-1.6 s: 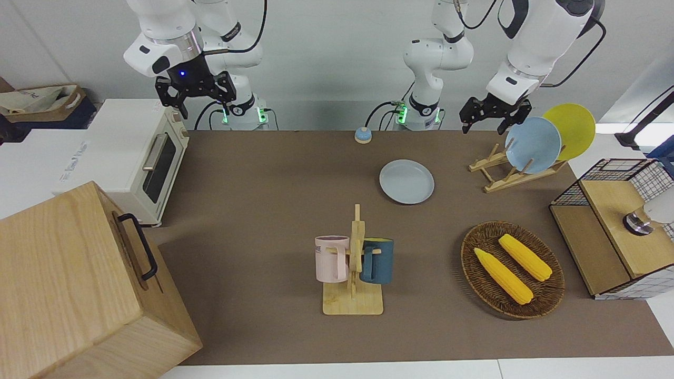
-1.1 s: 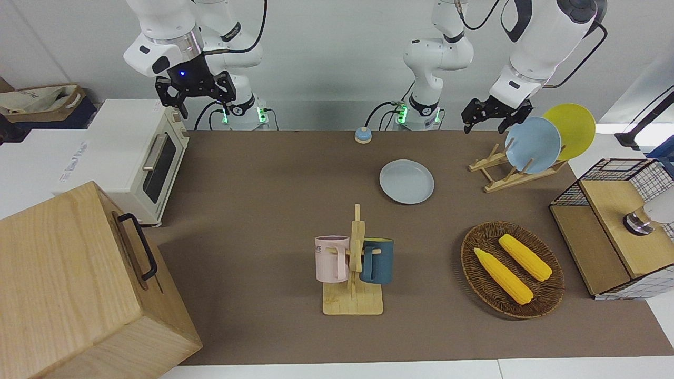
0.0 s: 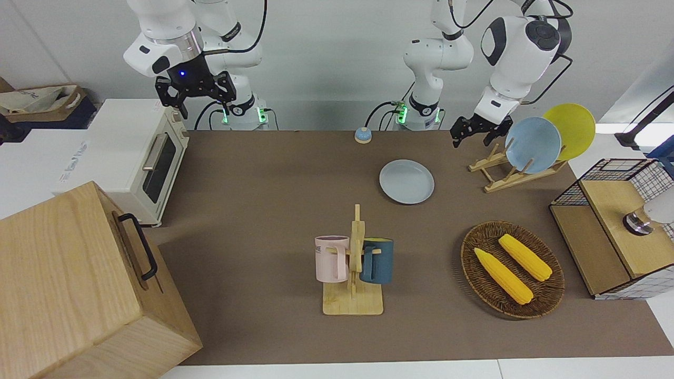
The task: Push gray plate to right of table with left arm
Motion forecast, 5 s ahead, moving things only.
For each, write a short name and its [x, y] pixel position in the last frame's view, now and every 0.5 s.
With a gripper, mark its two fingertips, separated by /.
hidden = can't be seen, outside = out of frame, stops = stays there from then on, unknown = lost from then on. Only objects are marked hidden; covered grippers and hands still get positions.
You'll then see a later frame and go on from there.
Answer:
gray plate: [406, 181] [406, 181] [406, 181] [406, 181] [406, 181] [406, 181] [405, 181] [404, 182] [396, 184] [376, 184] [356, 189]
robot's left gripper: [456, 146]/[484, 144] [441, 158]/[468, 156] [427, 167]/[451, 165] [422, 173]/[447, 171] [417, 181]/[441, 179] [419, 183]/[435, 182] [427, 183]/[430, 183] [427, 183]/[429, 183] [417, 182]/[419, 182] [398, 181]/[399, 181] [377, 185]/[378, 185]

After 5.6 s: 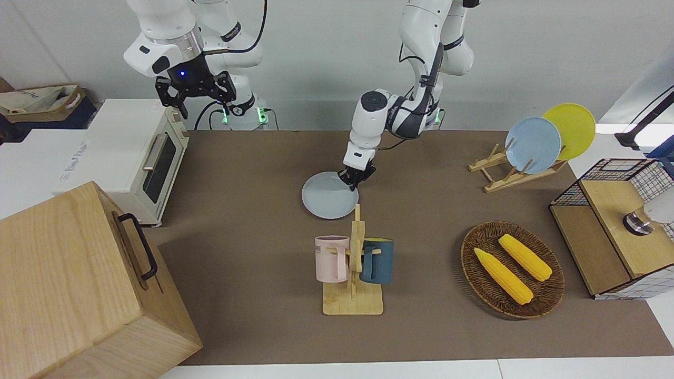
gray plate: [330, 196] [314, 197] [295, 198] [278, 198] [266, 197] [259, 198] stops
robot's left gripper: [352, 189]/[353, 189] [335, 190]/[336, 189] [317, 191]/[318, 191] [302, 191]/[303, 190] [290, 190]/[291, 190] [283, 192]/[284, 191] [279, 198]/[295, 193] [285, 200]/[310, 192] [321, 193]/[349, 185] [372, 174]/[402, 167] [427, 154]/[458, 148]

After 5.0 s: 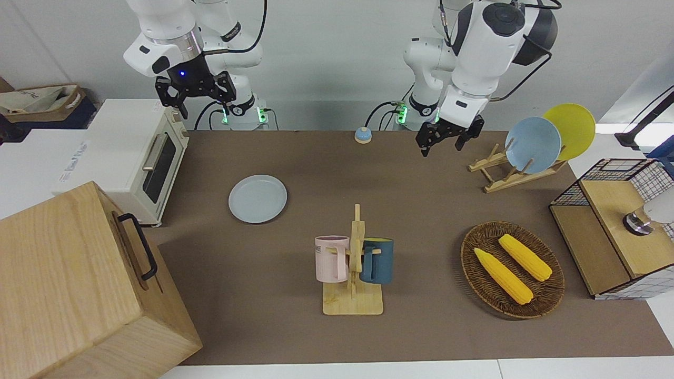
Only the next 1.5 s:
robot's left gripper: [427, 154]/[458, 148] [459, 150]/[490, 146] [465, 148]/[496, 145] [464, 134]/[495, 133]

